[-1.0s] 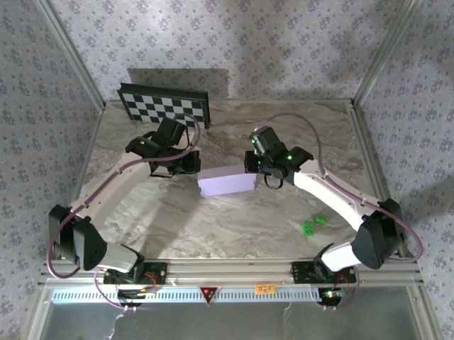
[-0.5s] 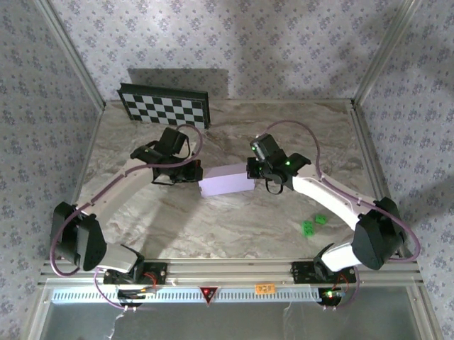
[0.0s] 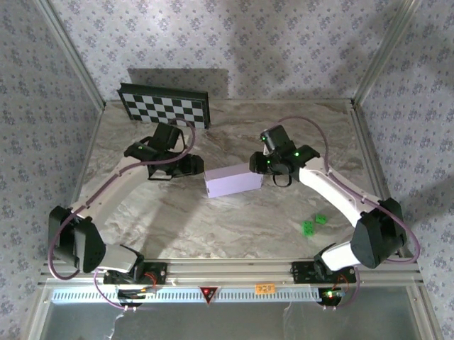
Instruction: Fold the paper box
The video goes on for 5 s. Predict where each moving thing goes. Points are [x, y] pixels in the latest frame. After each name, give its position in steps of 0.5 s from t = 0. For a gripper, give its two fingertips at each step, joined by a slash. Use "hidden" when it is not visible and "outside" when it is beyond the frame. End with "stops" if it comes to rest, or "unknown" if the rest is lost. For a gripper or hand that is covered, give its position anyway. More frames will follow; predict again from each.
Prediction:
lavender paper box: [233, 180] [235, 181] [235, 181] [228, 168] [222, 155] [222, 161] [222, 167] [219, 171] [207, 171] [195, 170] [185, 168]
robot's left gripper: [191, 171]/[201, 169] [199, 174]/[211, 169] [204, 175]/[215, 170] [199, 153]/[210, 149] [194, 145]/[205, 141] [192, 179]/[202, 174] [193, 172]/[202, 168] [195, 168]/[203, 164] [172, 162]/[181, 157] [163, 170]/[173, 164] [159, 168]/[167, 162]
robot's right gripper: [253, 165]/[261, 166] [253, 163]/[267, 164] [249, 165]/[263, 166] [245, 155]/[258, 156] [237, 152]/[250, 152] [234, 184]/[249, 184] [240, 177]/[254, 179] [234, 169]/[246, 172] [211, 168]/[222, 169] [210, 168]/[221, 170] [201, 167]/[212, 169]

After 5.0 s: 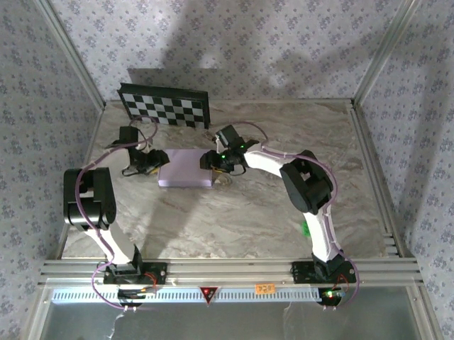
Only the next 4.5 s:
lavender paper box: [185, 168] [157, 153] [138, 146] stops
robot's left gripper: [159, 168]/[168, 163] [131, 148]/[139, 142] [111, 142]/[118, 134] [109, 146]/[115, 137] [108, 147]/[114, 138] [97, 141]/[108, 127] [118, 147]/[138, 135] [127, 173]/[150, 167] [134, 163]/[157, 163] [135, 161]/[158, 162]
robot's right gripper: [202, 167]/[212, 169] [174, 156]/[184, 158] [154, 148]/[165, 149] [151, 148]/[162, 148] [151, 147]/[164, 148] [168, 146]/[185, 145] [214, 142]/[234, 138] [286, 151]/[311, 150] [307, 163]/[331, 165] [305, 161]/[329, 163]

